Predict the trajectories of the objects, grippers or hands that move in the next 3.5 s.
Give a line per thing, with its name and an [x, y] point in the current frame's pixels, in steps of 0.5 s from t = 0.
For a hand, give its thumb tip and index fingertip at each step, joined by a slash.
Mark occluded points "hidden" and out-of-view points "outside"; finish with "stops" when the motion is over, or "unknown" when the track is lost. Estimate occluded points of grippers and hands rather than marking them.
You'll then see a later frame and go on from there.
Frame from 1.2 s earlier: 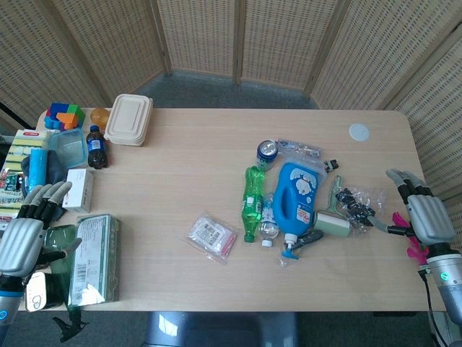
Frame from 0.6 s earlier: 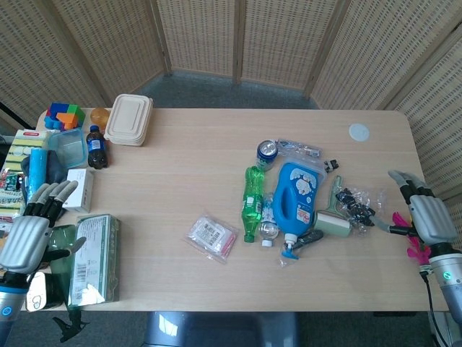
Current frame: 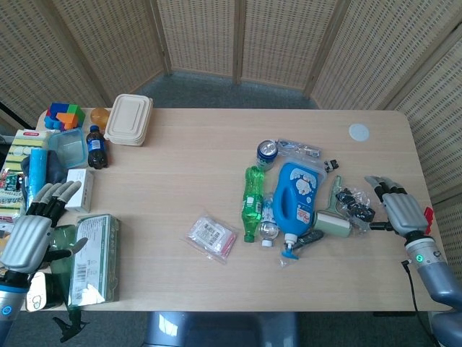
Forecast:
clear bag of black parts: [358, 207] [358, 207] [358, 207] [358, 207] [361, 208] [362, 209] [362, 197] [367, 173]
right robot hand: [352, 219]/[365, 178] [350, 219]/[362, 180] [350, 220]/[359, 185] [350, 219]/[357, 186] [351, 217]/[357, 188] [356, 215]/[359, 196] [359, 204]/[361, 183] [367, 181]/[369, 160]

